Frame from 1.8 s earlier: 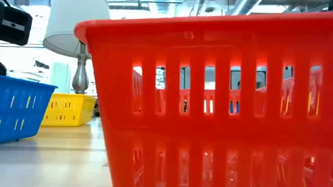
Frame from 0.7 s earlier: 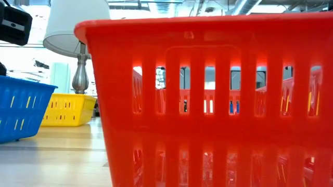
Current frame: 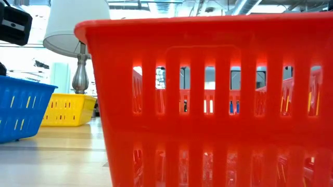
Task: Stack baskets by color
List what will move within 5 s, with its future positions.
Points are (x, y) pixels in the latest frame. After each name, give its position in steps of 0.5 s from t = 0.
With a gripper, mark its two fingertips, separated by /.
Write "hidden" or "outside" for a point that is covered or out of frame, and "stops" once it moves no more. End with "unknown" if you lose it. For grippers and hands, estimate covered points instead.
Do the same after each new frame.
robot's left gripper: outside outside outside outside outside outside (69, 6)/outside (58, 52)/(62, 44) (75, 71)/(77, 63) (69, 99)/(69, 98) (57, 115)/(56, 116)
robot's right gripper: (259, 53)/(261, 59) (259, 53)/(261, 59) (259, 53)/(261, 59) (259, 53)/(261, 59) (259, 52)/(260, 59) (266, 8)/(265, 18) (266, 40)/(270, 43) (267, 60)/(270, 61) (264, 59)/(267, 61) stops

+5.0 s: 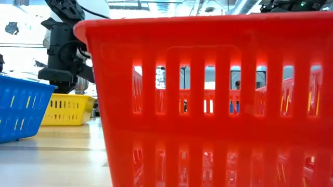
yellow plastic basket: (55, 110) (58, 110) (80, 81) (117, 66) (144, 76) (151, 89) (154, 97) (155, 101) stops
robot's left gripper: (57, 115)/(56, 116) (57, 112)/(57, 112) (76, 85)/(76, 85) (131, 58)/(131, 58) (157, 78)/(157, 78) (157, 91)/(157, 91) (159, 91)/(158, 91) (165, 74)/(159, 76) (174, 48)/(172, 47) (181, 32)/(179, 28) (167, 24)/(164, 18)
robot's right gripper: (265, 59)/(268, 62) (265, 59)/(268, 62) (266, 66)/(269, 68) (265, 66)/(268, 68) (264, 65)/(267, 68) (264, 66)/(267, 68) (264, 66)/(267, 68) (263, 65)/(266, 67) stops

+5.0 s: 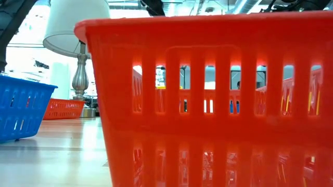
red plastic basket: (56, 109) (56, 109) (56, 109) (56, 109) (56, 109) (56, 109) (56, 109) (56, 109) (56, 109) (67, 103) (88, 88)
robot's left gripper: (167, 24)/(164, 18) (166, 73)/(164, 69) (159, 87)/(158, 86) (155, 85)/(156, 85) (134, 52)/(140, 50) (84, 71)/(93, 74) (64, 90)/(75, 97) (56, 101)/(70, 107) (59, 106)/(62, 107) (70, 103)/(70, 103) (92, 88)/(92, 88)
robot's right gripper: (262, 64)/(265, 66) (262, 64)/(265, 66) (262, 64)/(265, 66) (262, 64)/(264, 66) (257, 61)/(260, 63) (254, 58)/(257, 62) stops

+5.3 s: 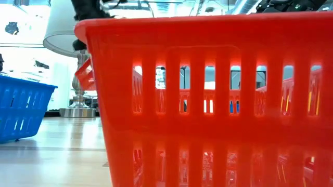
red plastic basket: (105, 73) (134, 32) (134, 5) (152, 0) (188, 2) (198, 11) (190, 29) (189, 38) (179, 54) (154, 79) (164, 65)
red plastic basket: (219, 109) (219, 109) (219, 109) (219, 109) (219, 109) (219, 109) (218, 108) (209, 108) (195, 101) (160, 96) (145, 107)
robot's left gripper: (111, 68)/(111, 68) (135, 19)/(135, 19) outside outside outside (146, 34)/(146, 34) (160, 54)/(160, 54) (139, 40)/(139, 40) (129, 68)/(129, 68) (120, 101)/(120, 101) (135, 61)/(133, 62)

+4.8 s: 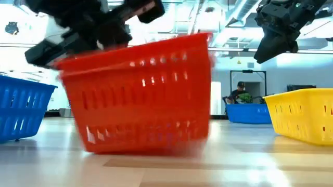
red plastic basket: (135, 87) (206, 32) (155, 61) (150, 64) (123, 79) (96, 93) (85, 99) stops
red plastic basket: (138, 103) (156, 113) (156, 113) (150, 113) (123, 112) (97, 111) (86, 111) stops
red plastic basket: hidden hidden hidden hidden hidden hidden hidden hidden (256, 113) (238, 113) (227, 113)
robot's left gripper: (121, 88)/(121, 88) (145, 44)/(129, 53) (145, 44)/(137, 49) outside outside outside outside outside outside (170, 26)/(175, 20) (189, 78)/(197, 75)
robot's right gripper: (256, 58)/(259, 63) (256, 59)/(260, 63) (256, 59)/(260, 63) (256, 35)/(256, 47) (247, 51)/(246, 59) (202, 97)/(202, 97) (267, 62)/(267, 62) (319, 91)/(319, 91) (227, 102)/(227, 102) (247, 48)/(247, 49) (313, 40)/(313, 41)

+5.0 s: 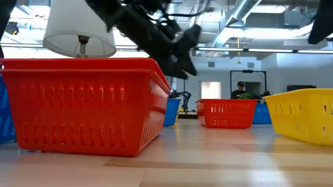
red plastic basket: (227, 113) (227, 113) (231, 108) (235, 104) (239, 105) (238, 105) (240, 114) (240, 114) (242, 114) (204, 70) (165, 25)
yellow plastic basket: (312, 116) (312, 116) (312, 116) (312, 116) (312, 116) (314, 116) (316, 116) (316, 116) (317, 116) stops
robot's left gripper: (189, 78)/(197, 75) (200, 88)/(209, 88) (200, 103)/(209, 102) (211, 104)/(212, 104) (216, 103)/(217, 103) (212, 106)/(230, 102) (216, 93)/(235, 89) (216, 110)/(230, 110) (220, 107)/(223, 107) (217, 78)/(217, 78) (148, 19)/(148, 19)
robot's right gripper: (313, 40)/(313, 41) (319, 44)/(319, 44) (323, 42)/(323, 43) (324, 42)/(325, 42) outside outside outside outside outside outside (322, 36)/(322, 37)

